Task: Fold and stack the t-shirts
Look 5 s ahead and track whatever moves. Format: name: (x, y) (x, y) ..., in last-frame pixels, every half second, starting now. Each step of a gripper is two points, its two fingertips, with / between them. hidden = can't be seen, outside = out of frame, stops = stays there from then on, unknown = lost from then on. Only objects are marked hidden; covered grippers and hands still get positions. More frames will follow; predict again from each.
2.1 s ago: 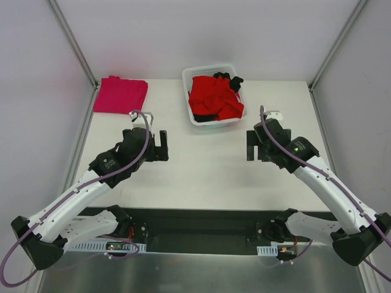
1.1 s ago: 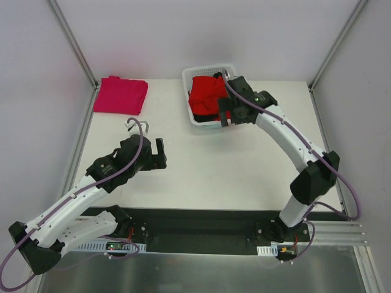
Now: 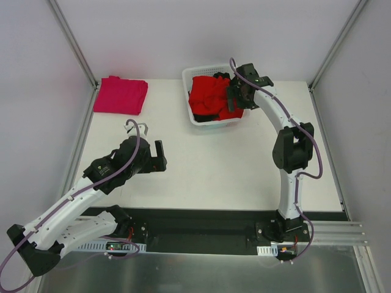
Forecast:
white laundry basket: (214, 95) (214, 95) (214, 95) (231, 96) (264, 99) (277, 98) (289, 98) (295, 98) stops
red t-shirt: (214, 98) (214, 98) (214, 98) (232, 99) (262, 101) (277, 100) (290, 99) (296, 99) stops
robot's right gripper: (233, 110)/(251, 108) (230, 109)/(245, 108) (228, 112)/(241, 113) (245, 113)/(258, 115) (275, 120)/(288, 124) (300, 124)/(312, 130) (312, 110)/(324, 116) (300, 86)/(313, 93) (253, 83)/(263, 89) (249, 93)/(259, 98) (253, 99)/(264, 103)

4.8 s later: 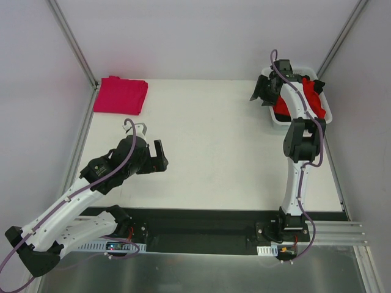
white laundry basket: (296, 98) (301, 97) (307, 97) stops
red t-shirt: (298, 99) (303, 98) (309, 98) (309, 98) (308, 97) (307, 96) (320, 49) (295, 33) (250, 85) (221, 153) (219, 156)
robot's left gripper: (145, 162)/(167, 161) (146, 162)/(168, 161) (146, 161)/(168, 159) (147, 161)/(168, 160) (146, 161)/(167, 159) (147, 161)/(169, 160) (148, 162)/(169, 161) (151, 162)/(172, 160) (154, 160)/(174, 158) (155, 160)/(176, 158) (161, 166)/(182, 165)
robot's right gripper: (252, 99)/(262, 104) (260, 97)/(271, 101) (267, 98)/(277, 102) (294, 81)/(307, 87) (306, 103)/(314, 107) (310, 102)/(310, 102) (339, 15)/(339, 15) (314, 1)/(314, 1) (274, 30)/(274, 30) (271, 59)/(273, 63) (250, 137)/(260, 141)

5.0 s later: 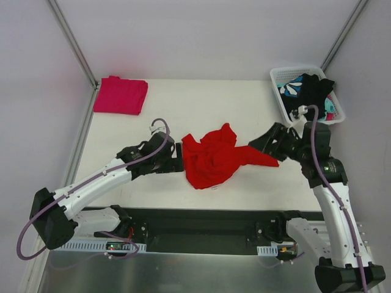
red t-shirt: (219, 156) (219, 156) (219, 156) (219, 156) (219, 156) (219, 156) (219, 156) (222, 145) (234, 113) (224, 131) (231, 120)
robot's left gripper: (162, 168)/(183, 166) (172, 173)/(192, 172) (172, 171)/(192, 170) (168, 170)/(188, 169) (164, 169)/(185, 168) stops
robot's right gripper: (250, 143)/(260, 148) (251, 164)/(261, 168) (238, 172)/(248, 175) (235, 162)/(244, 164) (226, 159)/(233, 161) (236, 152)/(246, 154) (234, 164)/(242, 167) (230, 142)/(230, 142) (238, 75)/(238, 75) (232, 86)/(232, 86) (244, 70)/(244, 70)

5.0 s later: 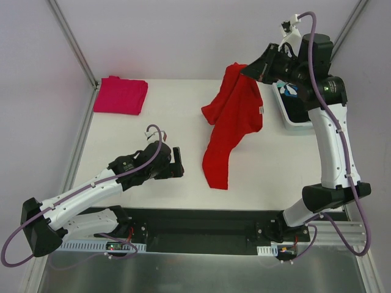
red t-shirt: (232, 119) (235, 123) (230, 142) (226, 160) (226, 166) (226, 166) (226, 166) (226, 166) (226, 165) (226, 162) (228, 151)
robot's right gripper: (243, 70)/(243, 70) (240, 65)/(240, 65) (233, 156)/(233, 156) (235, 163)/(247, 163) (242, 163)/(252, 164) (240, 166)/(248, 167) (240, 171)/(247, 172) (238, 172)/(244, 173) (241, 175)/(241, 175) (240, 139)/(240, 139) (253, 93)/(253, 93)

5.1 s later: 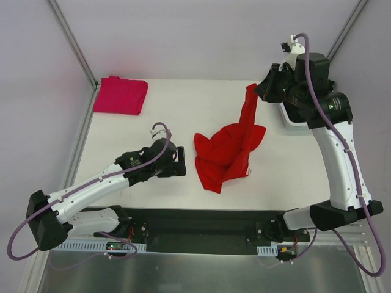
red t-shirt: (229, 148) (229, 159) stops
robot's left gripper: (164, 170)/(185, 169) (164, 170)/(186, 170) (165, 170)/(186, 169) (165, 170)/(187, 170) (165, 171)/(186, 170) (164, 173)/(185, 171) (151, 172)/(171, 165) (150, 175)/(170, 168) (145, 175)/(164, 166) stops
robot's right gripper: (255, 90)/(255, 90) (230, 162)/(230, 162) (225, 156)/(234, 156) (236, 169)/(242, 169) (239, 169)/(245, 169) (228, 184)/(234, 181) (219, 191)/(226, 186) (218, 202)/(224, 196) (214, 205)/(220, 198) (215, 200)/(220, 194) (217, 195)/(217, 195)

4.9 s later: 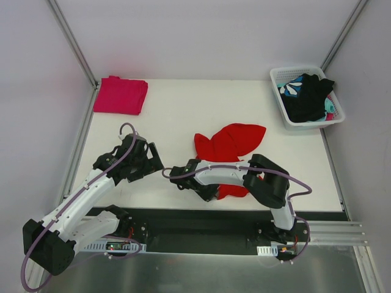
red t-shirt: (229, 161) (229, 159) (232, 150) (231, 152) (239, 150) (240, 153) (241, 153) (241, 153) (236, 146) (221, 131) (209, 137)
robot's left gripper: (144, 175)/(163, 167) (145, 176)/(164, 167) (157, 180)/(177, 175) (170, 173)/(190, 170) (198, 147)/(215, 144) (192, 143)/(208, 137) (196, 144)/(209, 140) (201, 143)/(201, 143) (185, 107)/(185, 107) (147, 102)/(147, 102) (150, 115)/(150, 115)
robot's right gripper: (217, 196)/(217, 196) (223, 159)/(223, 159) (273, 105)/(273, 105) (274, 104)/(274, 104) (290, 116)/(290, 116) (294, 120)/(294, 120) (296, 121)/(296, 121) (293, 125)/(293, 125) (294, 104)/(294, 104) (296, 78)/(296, 78) (285, 81)/(285, 81)

